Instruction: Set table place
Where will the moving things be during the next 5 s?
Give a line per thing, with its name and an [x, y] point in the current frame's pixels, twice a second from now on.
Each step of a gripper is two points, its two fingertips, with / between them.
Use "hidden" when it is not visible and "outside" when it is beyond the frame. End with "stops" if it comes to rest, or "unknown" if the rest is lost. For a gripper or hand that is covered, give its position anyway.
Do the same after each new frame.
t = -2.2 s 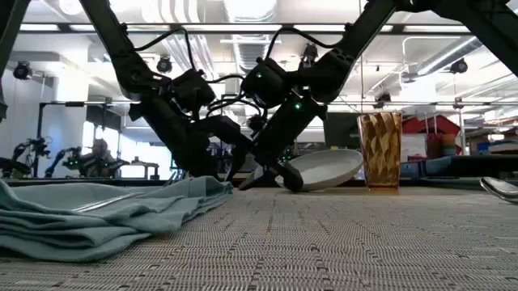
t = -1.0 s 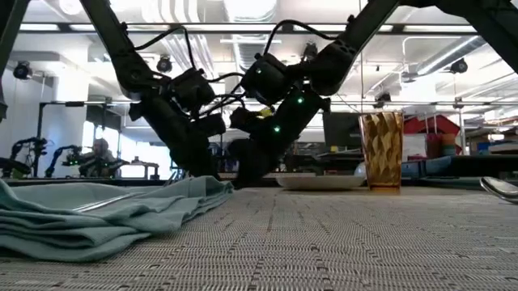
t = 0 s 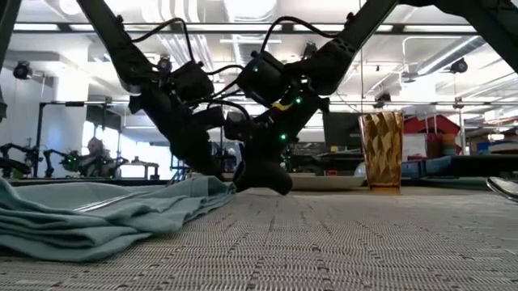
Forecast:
silver table knife: [253, 189] [253, 189] [252, 189] [250, 189] [249, 188] [248, 187] [247, 187] [247, 187] [246, 187] [245, 183] [245, 171]
left gripper: [227, 184]/[223, 185] [221, 184]/[215, 186] [221, 185]/[214, 186] [223, 185]/[215, 186] [223, 178]/[216, 179] [224, 167]/[219, 169] [224, 157]/[220, 159] [223, 154]/[219, 156] [223, 154]/[219, 156] [221, 147]/[217, 150] [217, 129]/[214, 133]
right gripper: [231, 188]/[237, 192] [230, 186]/[237, 192] [229, 184]/[238, 191] [226, 182]/[237, 189] [230, 182]/[238, 189] [237, 184]/[243, 189] [242, 186]/[247, 189] [243, 188]/[248, 190] [242, 189]/[247, 192] [244, 186]/[250, 188] [250, 173]/[254, 176]

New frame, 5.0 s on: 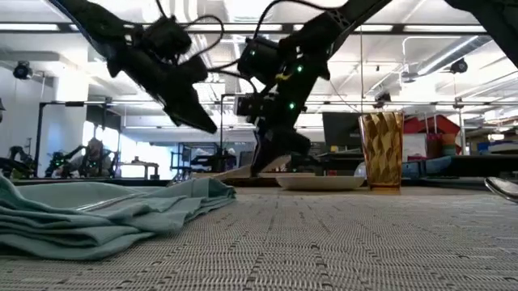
silver table knife: [245, 171] [245, 133] [297, 89] [312, 55] [282, 29] [282, 29] [276, 27] [273, 32] [270, 37] [275, 37] [324, 40]
left gripper: [217, 129]/[214, 133] [208, 98]/[206, 102] [208, 103]/[206, 107] [212, 97]/[206, 99] [268, 68]/[248, 60] [285, 52]/[263, 44] [280, 45]/[262, 29] [281, 45]/[269, 31] [282, 45]/[275, 34] [285, 46]/[280, 37] [321, 74]/[316, 66]
right gripper: [250, 173]/[254, 176] [261, 112]/[266, 116] [302, 74]/[308, 78] [328, 31]/[334, 36] outside outside outside outside outside [390, 26]/[398, 32] [418, 4]/[417, 23]

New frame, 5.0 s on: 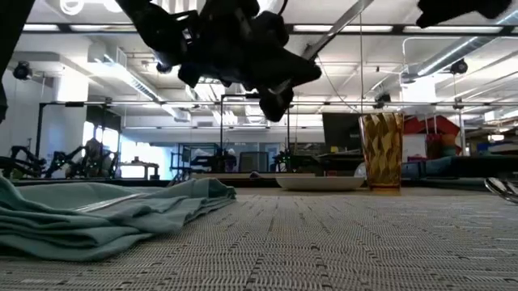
silver table knife: [324, 40] [319, 19] [319, 9] [321, 5] [322, 3] [348, 18] [412, 67] [474, 136] [486, 172] [488, 194] [490, 198]
gray woven placemat: [288, 230] [288, 230] [288, 230] [288, 230] [288, 230] [288, 230] [288, 230] [288, 230] [301, 232] [313, 233] [315, 233]
folded teal napkin: [102, 217] [102, 217] [102, 217] [102, 217] [102, 217] [102, 217] [102, 217] [102, 217] [111, 217] [119, 219] [121, 219]
silver fork: [127, 196] [127, 196] [127, 196] [127, 196] [127, 196] [127, 196] [127, 196] [127, 196] [140, 196] [154, 195] [156, 195]
left gripper: [321, 74]/[316, 66] [338, 38]/[336, 32] [338, 23]/[336, 16] [338, 19]/[336, 12] [338, 18]/[336, 10] [320, 43]/[318, 30] [297, 92]/[295, 73] [306, 130]/[305, 119] [306, 172]/[307, 165] [305, 181]/[308, 176] [304, 182]/[308, 177]
right gripper: [418, 4]/[417, 23] [356, 9]/[362, 32] [342, 0]/[343, 2] [333, 0]/[335, 1] [325, 0]/[328, 0] [347, 11]/[348, 15] [413, 61]/[413, 68] [494, 144]/[499, 149] [512, 183]/[516, 188] [512, 201]/[516, 203] [510, 203]/[516, 205]

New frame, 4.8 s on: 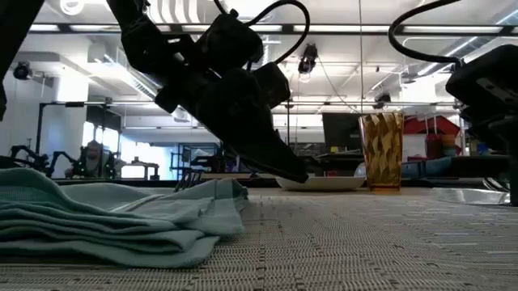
white plate: [321, 183] [321, 183] [321, 183] [321, 183] [321, 183] [321, 183] [321, 183] [311, 149] [343, 138] [380, 147] [398, 175]
silver table knife: [489, 198] [492, 198] [499, 204] stops
left gripper: [305, 181]/[308, 176] [303, 183]/[307, 178] [303, 183]/[307, 178] [302, 168]/[305, 164] [294, 120]/[297, 117] [307, 150]/[309, 141] [321, 190]/[322, 178] [312, 146]/[314, 138] [334, 133]/[339, 124] [363, 148]/[372, 139] [367, 156]/[380, 145]
right gripper: [512, 205]/[516, 205] [507, 201]/[516, 205] [512, 179]/[516, 182] [427, 94]/[434, 107] [389, 81]/[395, 92] [390, 107]/[396, 114] [395, 133]/[403, 138] [413, 102]/[418, 110] [424, 92]/[430, 99] [439, 100]/[446, 106] [452, 115]/[460, 123]

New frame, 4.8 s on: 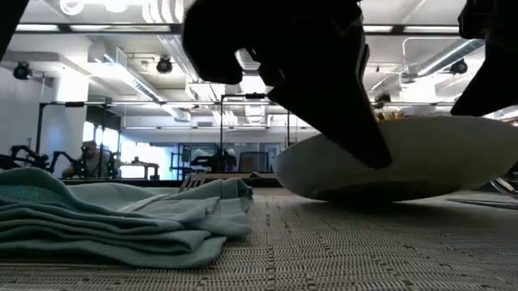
white plate: [398, 160] [398, 198] [398, 198] [398, 198] [400, 198] [372, 198] [329, 195] [298, 193] stops
silver table knife: [500, 205] hidden hidden hidden hidden [498, 208] [474, 206] [448, 206] stops
amber textured tumbler: [382, 150] [382, 150] [382, 150] [382, 150] [382, 150] [382, 150] [382, 150] [382, 150] [380, 149] [376, 145] [372, 141]
gray woven placemat: [320, 233] [320, 233] [320, 233] [320, 233] [321, 233] [299, 231] [279, 228] [266, 224] stops
folded teal napkin: [125, 219] [125, 219] [125, 219] [125, 219] [125, 219] [108, 215] [94, 209] [83, 205] stops
silver fork: [161, 195] [161, 195] [161, 195] [161, 195] [163, 195] [140, 196] [132, 192] [116, 192] stops
silver spoon: [512, 190] hidden hidden hidden hidden [508, 195] [482, 197] [459, 197] stops
left gripper: [380, 167]/[390, 158] [346, 139]/[364, 126] [257, 146]/[267, 138] [168, 154]/[171, 150] [163, 192]/[168, 189] [152, 196]/[159, 193] [133, 194]/[140, 192] [133, 177]/[139, 174] [149, 152]/[153, 148] stops
right gripper: [451, 111]/[459, 116] [453, 120]/[461, 132] [461, 155]/[472, 162] [469, 189]/[483, 192] [479, 191]/[494, 193] [463, 190]/[487, 194] [437, 185]/[473, 196] [392, 140]/[413, 149] [366, 83]/[371, 86] [368, 98]/[373, 97] [370, 114]/[375, 109]

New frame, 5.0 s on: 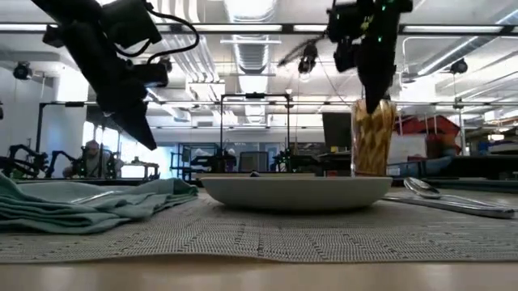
white plate: [296, 193] [296, 193] [296, 193] [296, 193] [296, 193] [297, 193] [298, 193] [296, 193] [295, 193] [261, 196] [259, 196]
silver table knife: [445, 206] [445, 206] [445, 206] [445, 206] [445, 206] [445, 206] [446, 206] [445, 206] [444, 206] [421, 210] [420, 210]
amber textured tumbler: [372, 141] [368, 145] [365, 151] [351, 155] [354, 167] [359, 172] [373, 173] [404, 171] [422, 170] [368, 171] [364, 173]
gray woven placemat: [265, 224] [265, 224] [265, 224] [265, 224] [265, 224] [265, 224] [265, 224] [265, 224] [264, 225] [250, 234] [249, 234]
folded teal napkin: [82, 205] [82, 205] [82, 205] [82, 205] [82, 205] [82, 205] [82, 205] [81, 205] [80, 206] [44, 209] [44, 209]
silver fork: [113, 192] [113, 192] [113, 192] [113, 192] [113, 192] [113, 192] [113, 192] [113, 192] [112, 192] [47, 196] [46, 196]
silver spoon: [456, 196] [456, 196] [456, 196] [456, 196] [456, 196] [456, 196] [456, 196] [456, 196] [455, 196] [444, 200] [444, 200]
left gripper: [152, 150]/[156, 146] [160, 146]/[164, 142] [161, 146]/[165, 142] [161, 146]/[165, 142] [164, 144]/[168, 140] [172, 139]/[177, 134] [179, 134]/[184, 127] [181, 132]/[187, 125] stops
right gripper: [370, 114]/[375, 109] [366, 117]/[371, 112] [361, 117]/[365, 114] [351, 95]/[356, 98] [355, 125]/[365, 127] [350, 161]/[370, 162] [357, 163]/[367, 165] [377, 143]/[384, 139] [395, 160]/[404, 158] [350, 158]/[362, 158] [394, 138]/[405, 145]

